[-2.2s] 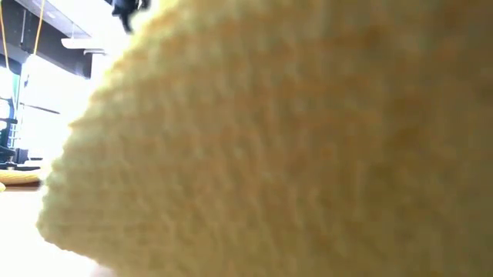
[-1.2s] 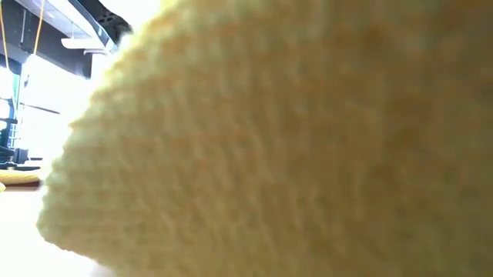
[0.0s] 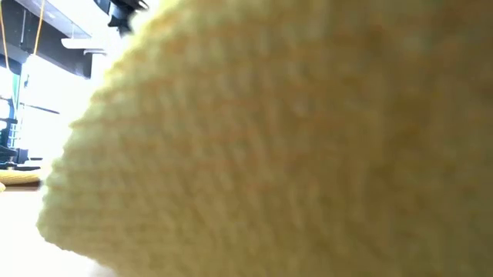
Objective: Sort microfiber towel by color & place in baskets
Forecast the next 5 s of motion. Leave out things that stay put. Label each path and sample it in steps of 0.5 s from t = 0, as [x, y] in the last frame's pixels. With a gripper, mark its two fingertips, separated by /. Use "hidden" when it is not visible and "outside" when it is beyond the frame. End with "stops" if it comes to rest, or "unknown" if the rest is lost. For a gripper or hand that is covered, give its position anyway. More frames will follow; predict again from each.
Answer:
robot's left gripper: [150, 119]/[160, 118] [144, 147]/[155, 147] [145, 163]/[156, 163] [158, 111]/[168, 108] [173, 84]/[181, 78] [220, 45]/[225, 38] [251, 11]/[256, 7] [175, 40]/[179, 39] [176, 26]/[177, 25] [162, 2]/outside outside
robot's right gripper: [391, 104]/[399, 103] [391, 104]/[399, 103] [391, 104]/[399, 103] [393, 105]/[401, 104] [424, 124]/[429, 124] [432, 107]/[433, 114] [438, 111]/[439, 117] [436, 113]/[437, 118] [433, 107]/[435, 114] [434, 104]/[434, 104] [430, 75]/[430, 75]

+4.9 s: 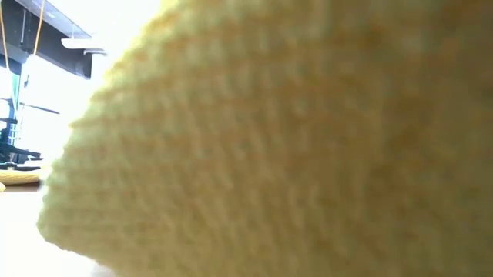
yellow microfiber towel: [289, 146] [289, 146] [289, 146] [304, 145] [281, 61] [272, 66] [263, 105] [255, 120] [254, 116] [254, 111] [264, 122]
robot's left gripper: outside [95, 17]/[90, 12] stops
robot's right gripper: [431, 79]/[431, 79] [390, 102]/[392, 104] [322, 168]/[344, 174] [352, 164]/[354, 165] outside [267, 10]/[267, 10] [266, 113]/[266, 113] [262, 175]/[266, 176] [265, 123]/[280, 126] [242, 76]/[260, 84] [278, 176]/[297, 178]

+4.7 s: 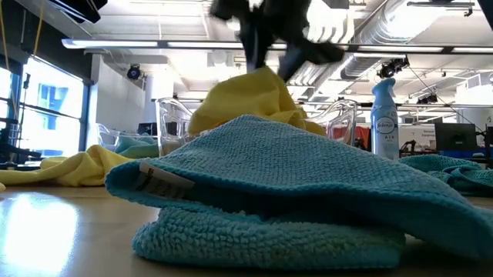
yellow microfiber towel: [254, 112] [271, 129] [265, 128] [258, 126] [253, 124] stops
yellow microfiber towel: [77, 169] [77, 169] [77, 169] [77, 169] [77, 169] [77, 169] [77, 169] [77, 169] [77, 170] [74, 171] [76, 156]
robot's left gripper: [97, 20]/[92, 15] [96, 19]/[91, 15] [96, 20]/[91, 15] [96, 20]/[91, 15] [96, 20]/[91, 15] [96, 20]/[91, 15] [102, 22]/[99, 16] [135, 47]/[138, 41] [114, 115]/[122, 116] [85, 180]/[103, 183] [87, 148]/[88, 149]
robot's right gripper: [254, 116]/[273, 122] [282, 182]/[300, 184] [257, 110]/[274, 114] [235, 139]/[252, 142] [230, 176]/[248, 176] [237, 89]/[253, 94] [318, 60]/[320, 60] [388, 82]/[388, 82] [416, 103]/[416, 104] [422, 105]/[422, 105] [423, 105]/[423, 105]

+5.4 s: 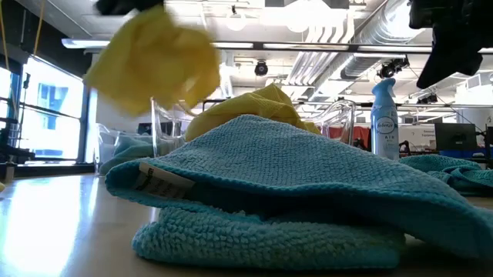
yellow microfiber towel: [154, 63] [194, 45] [193, 81] [193, 117] [193, 124] stops
robot's left gripper: [174, 33]/[174, 33] [208, 23]/[208, 22] [217, 87]/[217, 87] [205, 139]/[205, 139] [205, 152]/[206, 153] [214, 120]/[217, 119] [224, 85]/[229, 81] [217, 51]/[220, 46] [201, 28]/[203, 21] [147, 53]/[148, 46] [124, 55]/[123, 48]
robot's right gripper: [416, 104]/[416, 104] [415, 104]/[415, 104] [412, 103]/[413, 104] [412, 103]/[412, 104] [412, 103]/[412, 104] [412, 103]/[412, 104] [410, 103]/[410, 103] [408, 101]/[408, 101] [390, 88]/[390, 88] [326, 56]/[330, 64] [289, 99]/[303, 104]

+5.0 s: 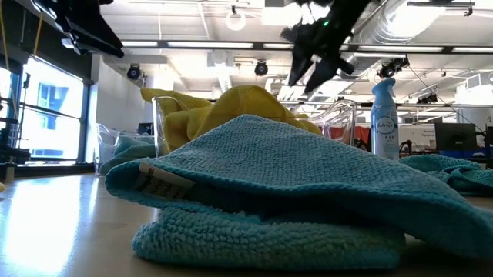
blue microfiber towel: hidden hidden hidden [272, 101] [224, 60] [184, 81] [169, 127] [165, 138] [164, 140] [162, 142] [160, 145]
robot's left gripper: [124, 55]/[123, 48] [124, 54]/[123, 47] [124, 54]/[123, 47] [130, 48]/[129, 40] [133, 44]/[132, 37] [132, 44]/[132, 37] [133, 44]/[132, 37] [134, 47]/[134, 40] [152, 79]/[155, 77] [171, 131]/[171, 131] [173, 158]/[173, 158]
robot's right gripper: [289, 99]/[303, 104] [278, 147]/[295, 149] [286, 154]/[288, 154] [281, 72]/[281, 72] [233, 31]/[233, 31] [188, 40]/[188, 40] [177, 119]/[177, 119] [185, 110]/[194, 116] [235, 93]/[245, 98] [273, 64]/[275, 65] [334, 23]/[334, 23]

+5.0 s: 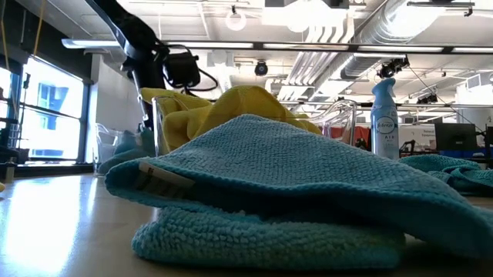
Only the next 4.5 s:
teal microfiber towel: [447, 175] [447, 175] [447, 175] [447, 175] [448, 176] [410, 139] [328, 59] [269, 23] [220, 40] [166, 75]
robot's left gripper: [173, 158]/[173, 158] [189, 109]/[189, 109] [187, 83]/[187, 83] [193, 18]/[193, 18] [211, 26]/[213, 21] [229, 38]/[239, 25] [244, 2]/outside outside [221, 22]/[221, 22] [158, 57]/[158, 57]
robot's right gripper: [334, 23]/[334, 23] [362, 81]/[363, 81] [416, 124]/[417, 125] [436, 172]/[446, 175] [450, 200]/[458, 200] [421, 153]/[422, 153] [337, 15]/[337, 15] [262, 1]/[262, 1] [255, 18]/[256, 19] [306, 66]/[313, 69]

